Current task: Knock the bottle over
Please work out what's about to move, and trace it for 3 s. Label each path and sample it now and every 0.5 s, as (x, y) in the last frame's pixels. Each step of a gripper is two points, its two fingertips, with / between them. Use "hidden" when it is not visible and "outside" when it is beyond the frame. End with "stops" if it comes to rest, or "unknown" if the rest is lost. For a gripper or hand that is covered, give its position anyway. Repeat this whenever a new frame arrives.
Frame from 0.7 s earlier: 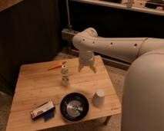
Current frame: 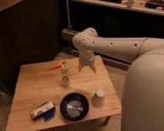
small patterned bottle with white cap: (65, 76) (65, 76) (65, 76) (65, 76) (64, 76) (59, 76) (51, 75)
robot's right gripper: (79, 70)/(94, 71) (79, 70)/(94, 71) (79, 70)/(94, 71) (80, 69)/(92, 70) (74, 68)/(76, 68) (60, 74)/(61, 73) (47, 78)/(51, 78)

